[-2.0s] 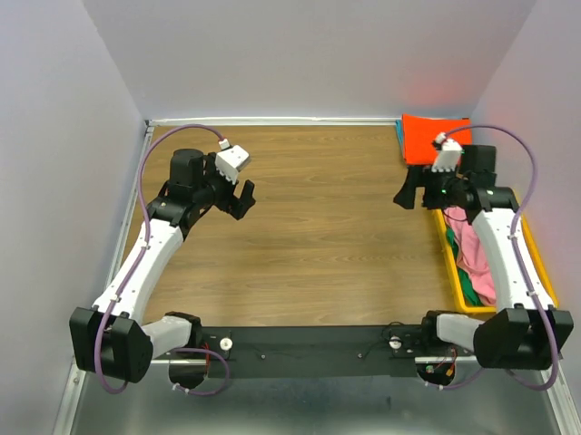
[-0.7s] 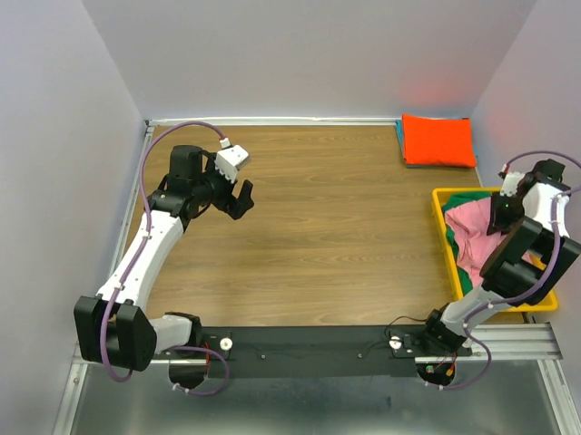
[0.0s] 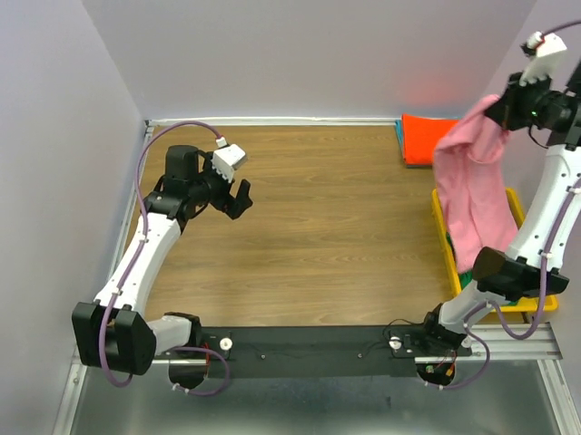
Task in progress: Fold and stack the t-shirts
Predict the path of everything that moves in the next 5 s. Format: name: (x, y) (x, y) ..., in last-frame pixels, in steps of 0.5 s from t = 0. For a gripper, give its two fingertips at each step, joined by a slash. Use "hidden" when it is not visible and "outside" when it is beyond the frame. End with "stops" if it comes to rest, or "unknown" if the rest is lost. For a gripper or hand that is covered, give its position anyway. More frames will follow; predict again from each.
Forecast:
pink t-shirt: (473, 188) (379, 151) (310, 219) (303, 226) (306, 225) (314, 225) (325, 229) (325, 239) (325, 242) (320, 240) (313, 233)
robot's left gripper: (230, 183)/(252, 201) (213, 166)/(237, 184) (203, 158)/(226, 175) (258, 206)/(270, 232) (285, 230)/(291, 252) (256, 214)/(256, 214) (210, 228)/(210, 228) (206, 207)/(218, 224) (257, 210)/(267, 228) (248, 208)/(248, 208) (195, 185)/(211, 195)
robot's right gripper: (488, 110)/(488, 110) (410, 102)/(410, 102) (286, 185)/(299, 162) (325, 211)/(341, 200) (342, 225)/(355, 219) (374, 222)/(374, 222) (391, 244)/(391, 244) (390, 245)/(399, 239) (385, 243)/(390, 240) (396, 262)/(401, 259) (399, 251)/(405, 246)

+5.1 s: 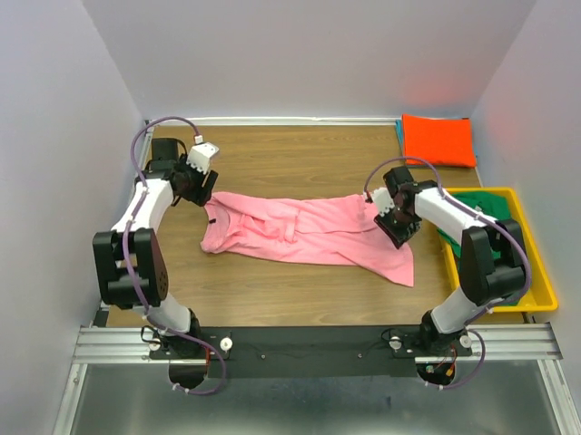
robot's left gripper: (194, 186)/(211, 197) (229, 227)/(233, 236) (211, 264)/(211, 264) (203, 209)/(207, 218) (241, 199)/(245, 210) (268, 202)/(271, 213) (290, 209)/(293, 221) (285, 208)/(285, 208) (247, 170)/(247, 170) (285, 227)/(285, 227) (273, 211)/(273, 223)
robot's right gripper: (397, 247)/(403, 242) (388, 241)/(393, 237) (383, 249)/(388, 245) (401, 210)/(407, 209) (399, 217)/(405, 216) (402, 216)/(402, 216) (399, 219)/(399, 219) (399, 220)/(399, 220) (401, 211)/(401, 211) stops

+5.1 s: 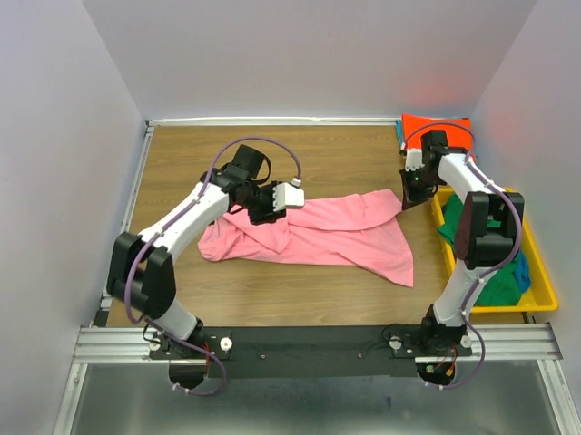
pink t-shirt: (314, 232) (314, 232) (314, 232) (314, 232) (310, 228) (309, 206) (295, 153) (300, 138) (311, 132) (302, 120) (290, 120)
robot's left gripper: (275, 209)/(275, 222) (292, 221)/(287, 235) (295, 236)/(288, 249) (287, 245)/(286, 247) (265, 197)/(265, 197) (200, 133)/(200, 133) (157, 73)/(157, 73) (96, 57)/(96, 57) (129, 22)/(129, 22) outside (185, 125)/(185, 125)
robot's right gripper: (403, 208)/(403, 208) (403, 211)/(403, 211) (403, 212)/(403, 212) (403, 212)/(403, 212) (404, 207)/(404, 207) (414, 148)/(414, 148) (449, 80)/(449, 80) (520, 31)/(520, 31) (473, 26)/(473, 26) outside (408, 124)/(408, 124)

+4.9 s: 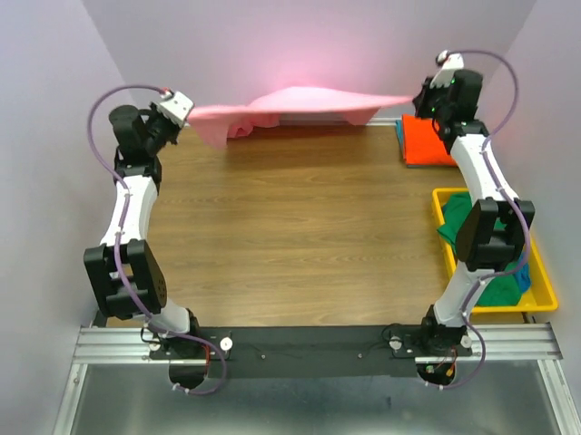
pink t-shirt: (289, 111) (292, 138) (301, 160) (307, 175) (307, 176) (306, 177) (306, 178) (306, 178) (306, 178) (299, 201) (296, 216)
robot's left gripper: (180, 110)/(180, 110) (186, 133)/(186, 133) (195, 203)/(196, 207) (198, 190)/(201, 200) (249, 195)/(250, 197) (262, 212)/(263, 214) (274, 236)/(275, 239) (237, 191)/(238, 193) (221, 197)/(221, 197) (203, 241)/(203, 242) (215, 199)/(216, 200)
robot's right gripper: (413, 103)/(413, 103) (408, 130)/(408, 130) (418, 172)/(418, 172) (407, 179)/(422, 171) (387, 194)/(391, 193) (388, 197)/(391, 195) (389, 197)/(392, 196) (388, 197)/(391, 196) (389, 196)/(392, 195) (396, 227)/(399, 225) (382, 199)/(385, 198)

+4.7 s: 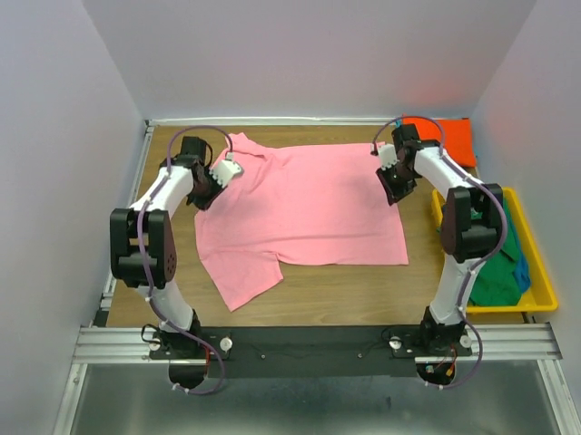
pink t-shirt: (297, 210) (296, 219) (295, 228) stops
robot's left gripper: (207, 207)/(208, 209) (212, 211)/(213, 211) (203, 227)/(207, 230) (222, 126)/(229, 130) (244, 153)/(253, 157) (248, 156)/(252, 158) (245, 158)/(253, 161) (247, 160)/(250, 161) (260, 157)/(260, 157) (263, 144)/(275, 156) (233, 153)/(240, 157)
robot's right gripper: (389, 204)/(393, 202) (382, 200)/(385, 199) (389, 219)/(392, 218) (377, 195)/(381, 193) (376, 200)/(379, 199) (376, 200)/(379, 199) (376, 201)/(379, 200) (376, 202)/(379, 201) (375, 206)/(379, 205) (375, 205)/(378, 204) (373, 177)/(374, 176)

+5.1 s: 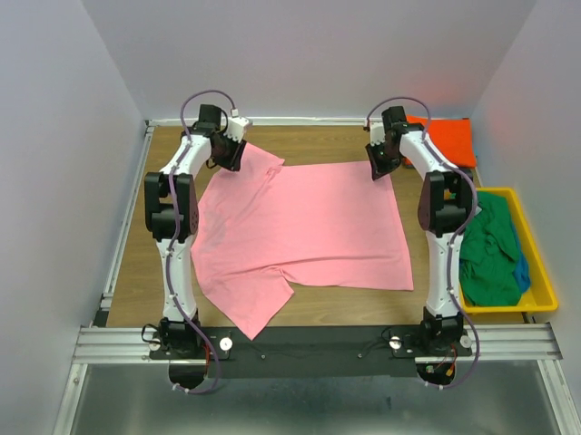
pink t-shirt: (293, 231) (300, 220) (303, 217) (303, 217) (303, 217) (299, 217) (286, 217) (281, 217) stops
robot's left gripper: (232, 166)/(239, 169) (221, 158)/(227, 160) (212, 147)/(224, 152) (221, 201)/(231, 206) (216, 239)/(224, 245) (197, 238)/(205, 243) (187, 228)/(196, 234) (185, 232)/(197, 240) (174, 107)/(200, 125) (182, 82)/(207, 95) (193, 116)/(215, 127)
robot's right gripper: (373, 179)/(374, 178) (374, 166)/(376, 165) (369, 163)/(386, 156) (372, 172)/(393, 163) (384, 214)/(394, 208) (387, 224)/(397, 219) (387, 227)/(395, 222) (390, 233)/(398, 229) (372, 154)/(391, 144) (361, 138)/(382, 127) (366, 152)/(381, 146)

